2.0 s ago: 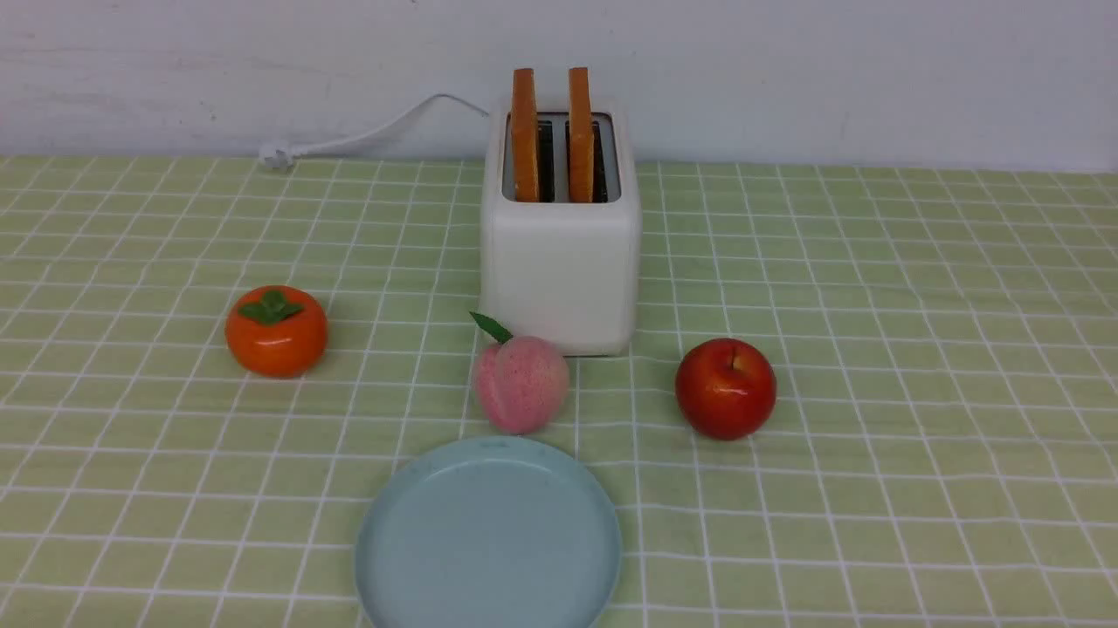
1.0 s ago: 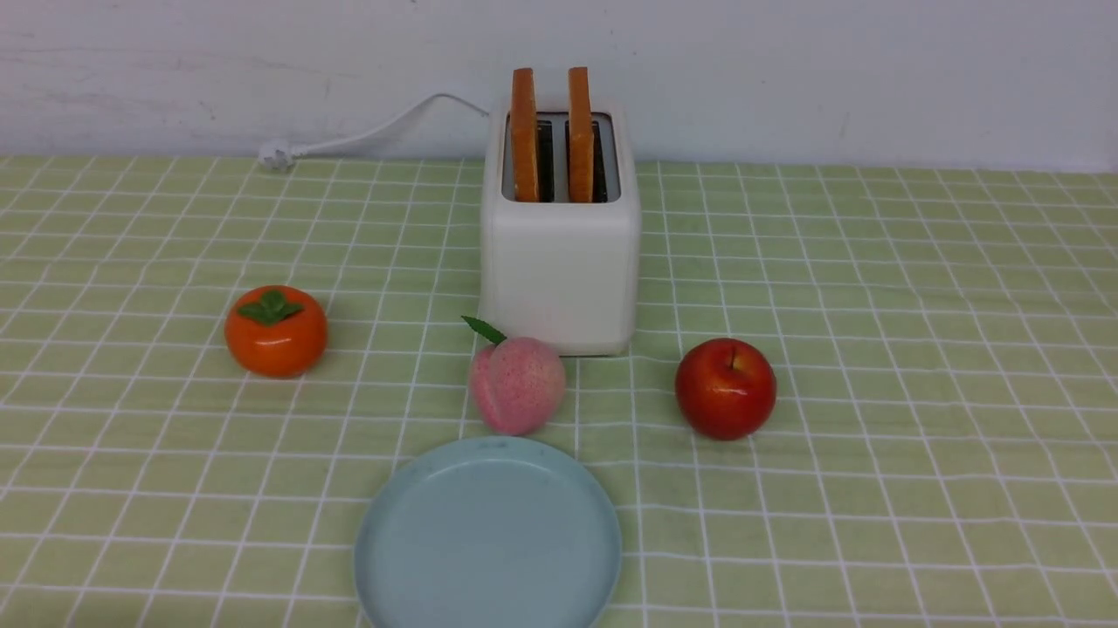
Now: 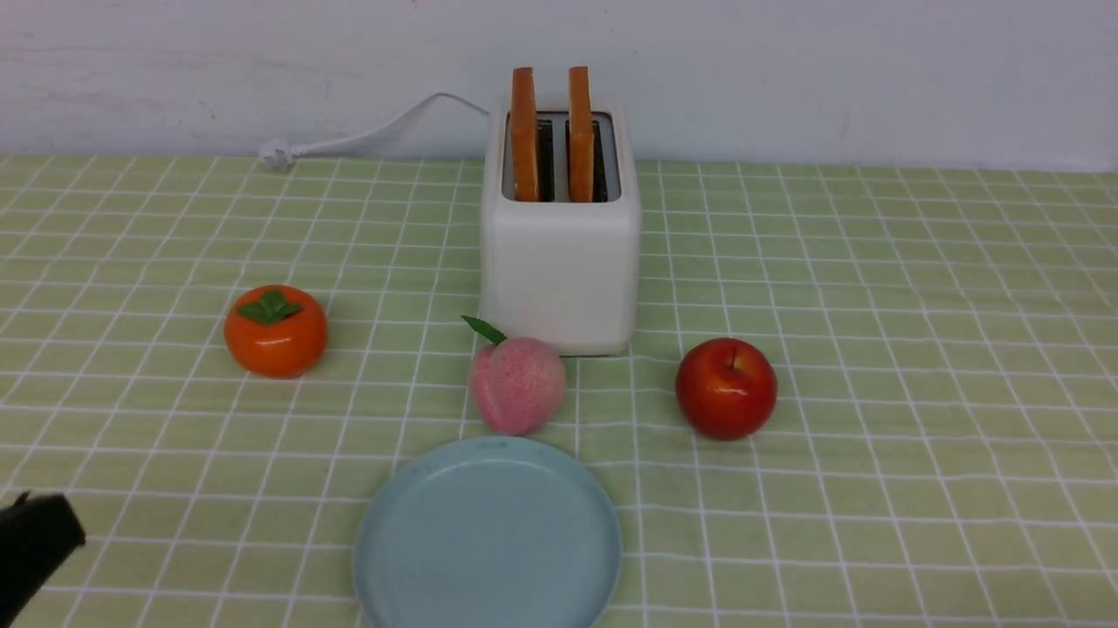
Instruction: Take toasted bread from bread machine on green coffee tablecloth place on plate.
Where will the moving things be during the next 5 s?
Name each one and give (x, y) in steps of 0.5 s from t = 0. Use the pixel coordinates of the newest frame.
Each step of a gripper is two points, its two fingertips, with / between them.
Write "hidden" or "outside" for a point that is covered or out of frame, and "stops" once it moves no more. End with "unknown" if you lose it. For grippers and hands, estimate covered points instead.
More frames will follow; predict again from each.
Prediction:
toasted bread slice: (524, 140) (524, 140) (524, 140) (524, 140) (525, 139) (532, 118) (535, 80) (509, 320) (510, 508) (541, 518) (550, 525)
robot's left gripper: (60, 522)/(60, 522) (285, 191)/(285, 191) (475, 147)/(498, 151) (483, 121)/(549, 123) (505, 144)/(558, 143) (530, 132)/(543, 132) outside (476, 413)/(492, 416) (499, 448)/(514, 447) (526, 470)/(541, 468) (482, 482)/(543, 485)
robot's right gripper: outside outside outside outside outside outside outside (1092, 551)/(1096, 547) outside outside outside

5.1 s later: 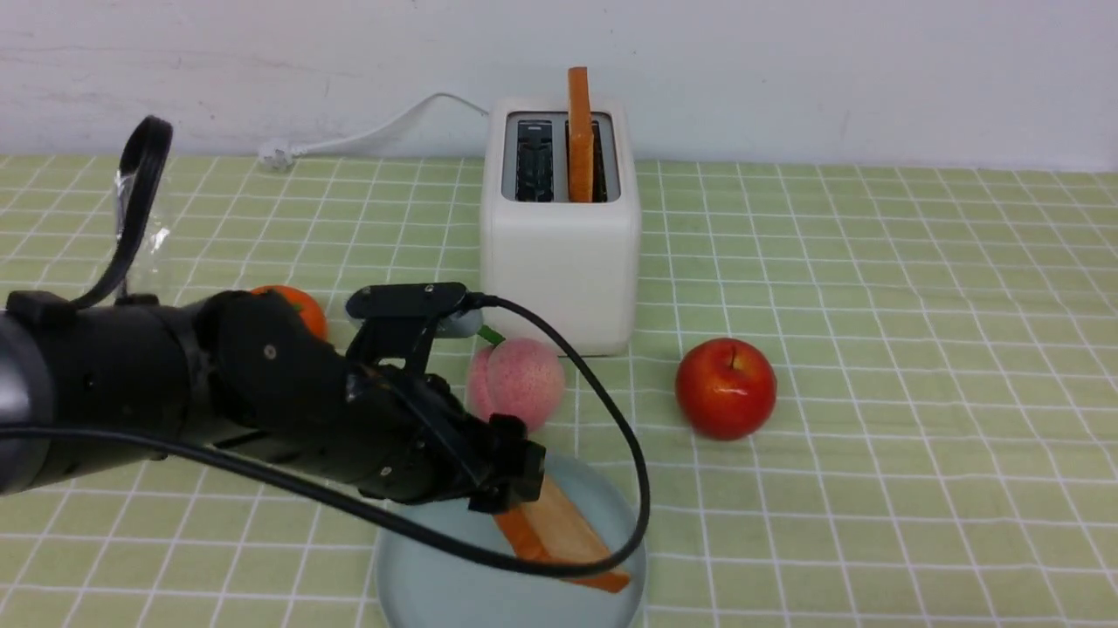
toasted bread slice: (550, 527) (508, 556) stops
toasted bread slice: (580, 140) (580, 140) (580, 140) (580, 140) (578, 139) (599, 145) (660, 162) (691, 302) (621, 444) (552, 513) (498, 567)
robot's left gripper: (468, 476)/(537, 483) (289, 416)/(367, 422) (31, 487)/(31, 487) (18, 523)/(18, 523) (20, 535)/(20, 535) (23, 540)/(23, 540) (23, 540)/(23, 540) (31, 557)/(31, 557) outside (78, 626)/(80, 626) (76, 623)/(79, 623)
robot's right gripper: outside outside (925, 388)/(927, 388) (609, 156)/(629, 150) (538, 156)/(595, 136) (570, 146)/(584, 141) outside (736, 229)/(752, 221) (538, 463)/(550, 464) (538, 483)/(579, 485) (847, 442)/(861, 440)

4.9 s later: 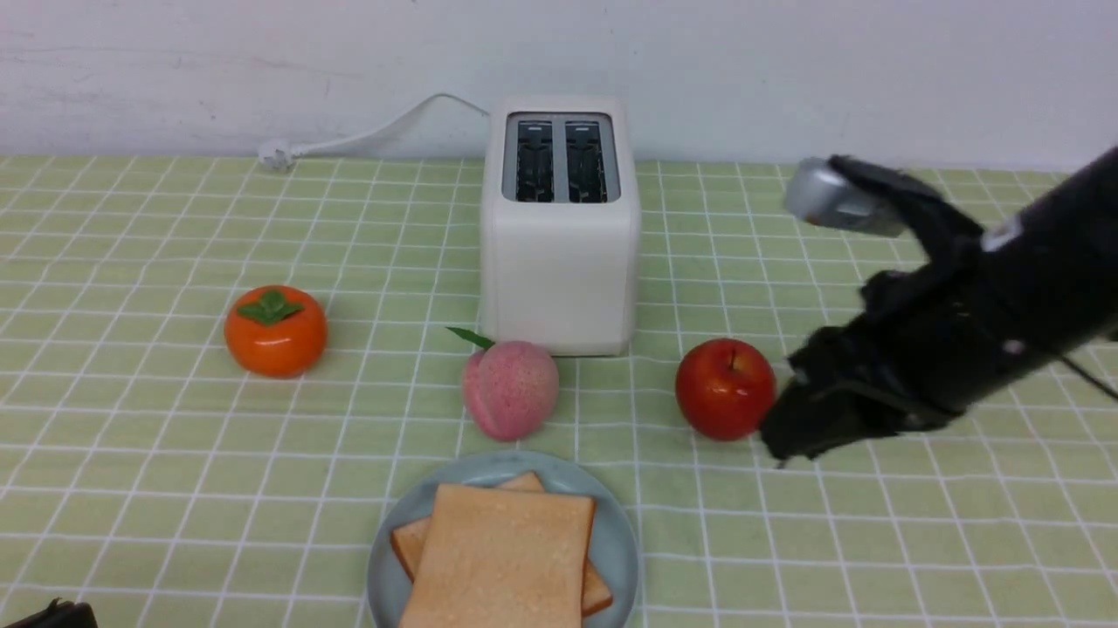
robot's left gripper: (78, 626)/(80, 626) (73, 612)/(76, 613) (73, 612)/(76, 613) (72, 613)/(77, 614) (70, 617)/(78, 619) outside (5, 626)/(5, 626) outside outside outside outside
robot's right gripper: (755, 436)/(785, 434) outside outside outside outside stops

